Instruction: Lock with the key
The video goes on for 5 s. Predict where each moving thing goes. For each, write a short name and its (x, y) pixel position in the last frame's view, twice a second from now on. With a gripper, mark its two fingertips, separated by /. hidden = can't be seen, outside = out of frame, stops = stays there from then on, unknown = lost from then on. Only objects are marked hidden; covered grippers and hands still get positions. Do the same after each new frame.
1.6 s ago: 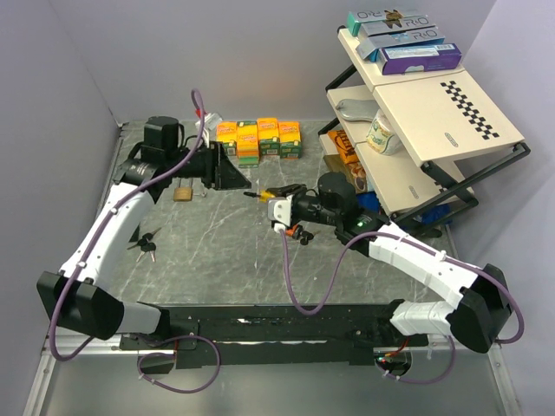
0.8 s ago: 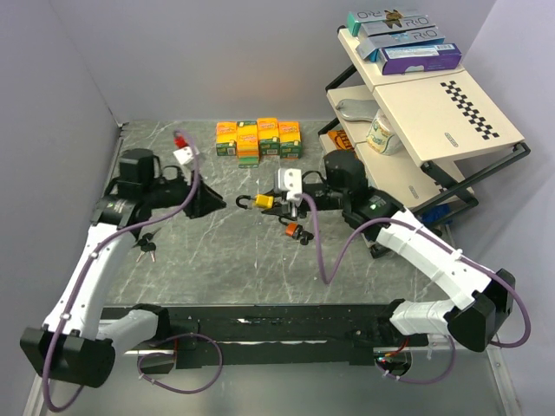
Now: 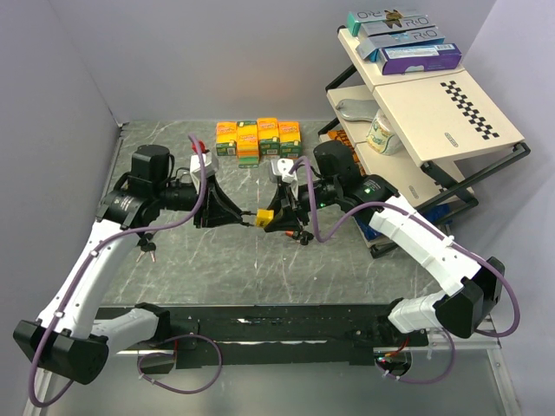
yellow padlock: (260, 218) (259, 216) (258, 216) (254, 196) (249, 172) (237, 163) (228, 167) (217, 167) stops
robot's left gripper: (242, 213)/(242, 219) (243, 218)/(243, 219) (247, 217)/(247, 218) (247, 211)/(249, 219) (210, 170)/(221, 166) (223, 173)/(230, 162) (226, 171)/(233, 161) (227, 167)/(231, 160) (221, 169)/(224, 162) stops
robot's right gripper: (264, 228)/(263, 217) (264, 227)/(262, 217) (260, 228)/(258, 218) (255, 226)/(255, 218) (249, 184)/(253, 176) (230, 175)/(235, 166) (223, 177)/(228, 168) (220, 179)/(227, 167) (242, 176)/(247, 166) (227, 185)/(230, 176) (224, 179)/(225, 177)

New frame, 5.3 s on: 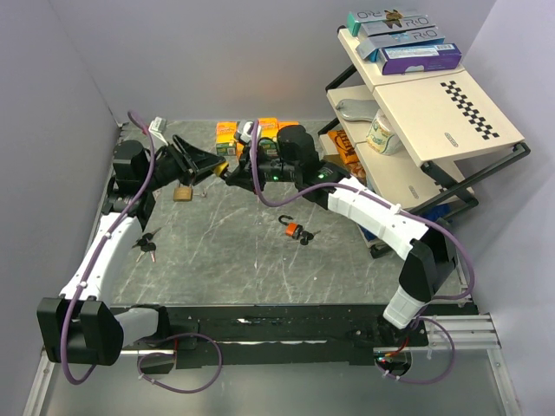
yellow padlock: (218, 167) (212, 168) (209, 168) (211, 169) (207, 167) (173, 153) (156, 195) (156, 198) (181, 201) (204, 203) (207, 207)
small silver keys: hidden hidden hidden hidden (227, 186) (223, 207) (207, 250) (208, 246) stops
robot's left gripper: (220, 165)/(223, 158) (205, 159)/(208, 151) (211, 166)/(215, 159) (214, 167)/(218, 160) (210, 165)/(213, 157) (170, 151)/(176, 143) (154, 195)/(163, 187) (154, 199)/(163, 191) (180, 198)/(185, 191) (209, 201)/(210, 195) (213, 206)/(213, 200)
robot's right gripper: (227, 180)/(227, 180) (231, 195)/(236, 186) (221, 173)/(228, 158) (216, 181)/(223, 166) (220, 175)/(220, 175) (226, 204)/(226, 204) (200, 245)/(200, 245) (197, 243)/(202, 237) (215, 226)/(220, 202) (215, 233)/(212, 201) (214, 226)/(212, 204)

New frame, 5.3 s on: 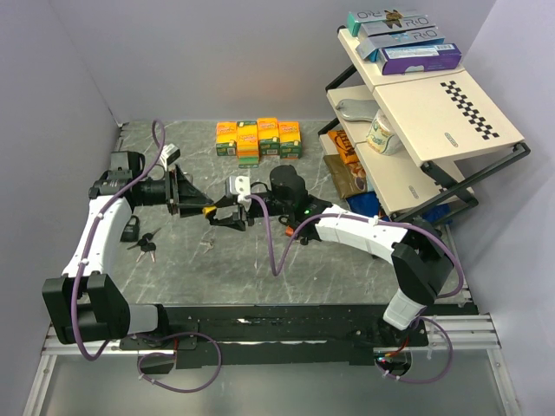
robot's right gripper: (212, 223)/(211, 207) (214, 215)/(214, 206) (221, 208)/(224, 189) (217, 224)/(218, 196) (217, 220)/(217, 189) (215, 222)/(214, 193) (216, 224)/(214, 192) (216, 217)/(215, 195) (215, 214)/(215, 200) stops

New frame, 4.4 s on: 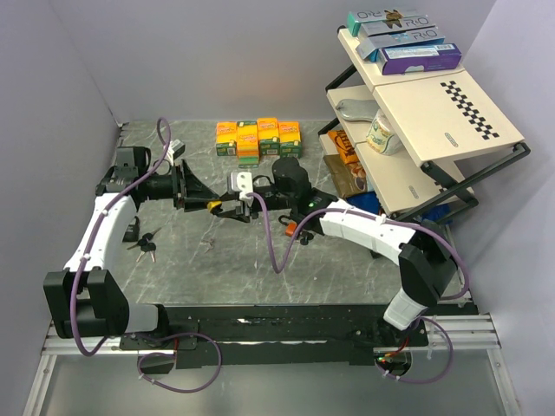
yellow padlock: (212, 205) (215, 206) (218, 208) (187, 223) (181, 237) (181, 243) stops
orange padlock: (290, 227) (290, 227) (290, 227) (290, 227) (290, 227) (290, 227) (290, 227) hidden (269, 222) (262, 229) (258, 233)
black-headed keys: (306, 237) (306, 237) (306, 237) (306, 237) (306, 237) (306, 237) (306, 237) (303, 236) (293, 236) (284, 240) (279, 243)
robot's left gripper: (217, 204)/(220, 197) (220, 204)/(223, 199) (220, 205)/(226, 202) (182, 223)/(194, 220) (175, 242)/(188, 240) (174, 248)/(193, 245) (175, 243)/(202, 238) (180, 206)/(204, 197) (203, 190)/(217, 216) (239, 211)/(242, 233) (245, 224)/(246, 231)
robot's right gripper: (216, 215)/(215, 202) (216, 215)/(216, 202) (218, 216)/(218, 205) (248, 220)/(252, 195) (278, 234)/(288, 213) (287, 236)/(298, 217) (289, 239)/(298, 222) (291, 237)/(296, 225) (273, 226)/(274, 213) (265, 242)/(263, 227) (263, 245)/(260, 230)

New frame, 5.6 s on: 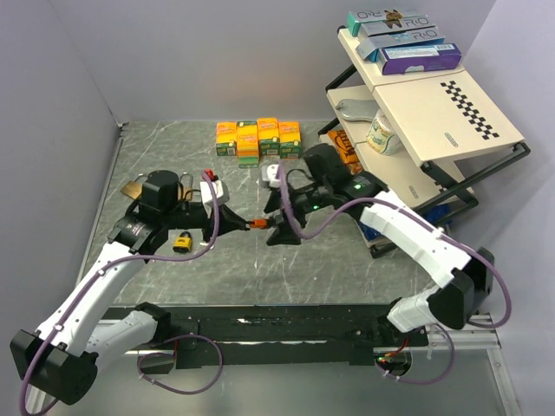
orange padlock: (258, 224) (265, 216) (268, 214) (267, 213) (265, 213) (263, 214) (264, 216) (264, 218) (257, 210) (250, 186) (234, 177)
black-headed keys: (276, 224) (288, 218) hidden hidden hidden hidden (287, 230) (291, 233) (282, 226) hidden hidden
robot's left gripper: (245, 223)/(245, 224) (252, 213)/(252, 214) (256, 210)/(256, 210) (256, 201)/(257, 210) (250, 214)/(250, 218) (250, 218)/(251, 220) (255, 220)/(255, 222) (257, 223)/(257, 225) (242, 200)/(246, 210) (211, 177)/(224, 170) (226, 178)/(236, 169)
robot's right gripper: (267, 242)/(264, 212) (276, 234)/(273, 205) (272, 225)/(271, 215) (271, 224)/(270, 215) (269, 221)/(268, 213) (267, 224)/(266, 215) (264, 225)/(264, 217) (264, 228)/(264, 221) (259, 220)/(259, 213) (253, 193)/(257, 186) (230, 183)/(235, 176)

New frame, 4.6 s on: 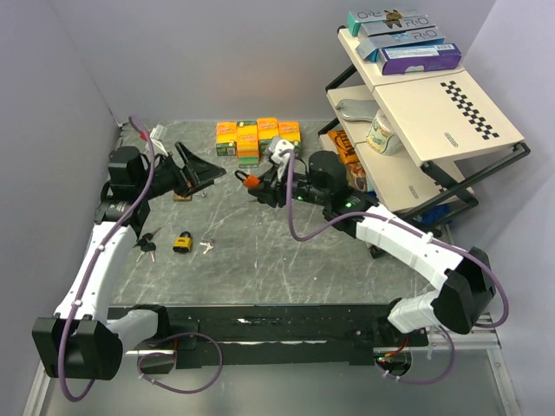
orange padlock: (249, 180) (234, 177) hidden (226, 182) (226, 183) (225, 183) (226, 181) (226, 179) (221, 193) (232, 244) (237, 245)
black-headed keys: hidden hidden hidden (239, 197) (240, 198) (237, 197) (245, 201) (251, 209) (267, 235) (272, 240) (274, 242)
robot's left gripper: (213, 180)/(224, 170) (227, 179)/(237, 170) (230, 174)/(234, 171) (229, 181)/(234, 177) (229, 180)/(234, 176) (228, 180)/(233, 176) (225, 176)/(231, 172) (222, 172)/(228, 166) (219, 186)/(229, 183) (229, 245)/(241, 243) (235, 248)/(247, 246)
robot's right gripper: (248, 190)/(252, 182) (227, 182)/(232, 175) (222, 181)/(227, 175) (237, 191)/(246, 174) (238, 200)/(243, 187) (236, 194)/(237, 190) (239, 190)/(239, 190) (256, 210)/(256, 210) (268, 231)/(268, 231) stops

